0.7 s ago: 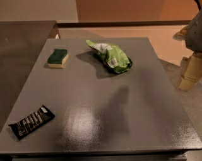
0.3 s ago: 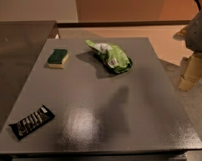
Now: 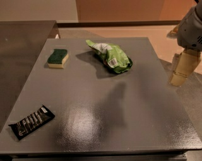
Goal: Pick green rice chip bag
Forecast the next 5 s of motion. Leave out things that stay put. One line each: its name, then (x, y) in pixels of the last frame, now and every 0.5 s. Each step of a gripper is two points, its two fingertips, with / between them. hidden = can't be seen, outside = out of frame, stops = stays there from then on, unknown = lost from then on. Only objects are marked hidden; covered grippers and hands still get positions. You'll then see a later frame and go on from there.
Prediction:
green chip bag: (112, 57) (112, 57) (112, 57) (112, 57) (112, 57) (112, 57) (112, 56) (112, 56) (113, 55) (113, 54) (111, 51)
robot gripper: (172, 88)/(168, 36) (155, 80)/(158, 35) (139, 75)/(146, 36) (126, 72)/(136, 38) (114, 71)/(129, 41) (107, 70)/(128, 43) (106, 69)/(127, 46) (107, 67)/(126, 49) (108, 66)/(125, 53) (111, 62)/(120, 54) (110, 55)/(119, 47)

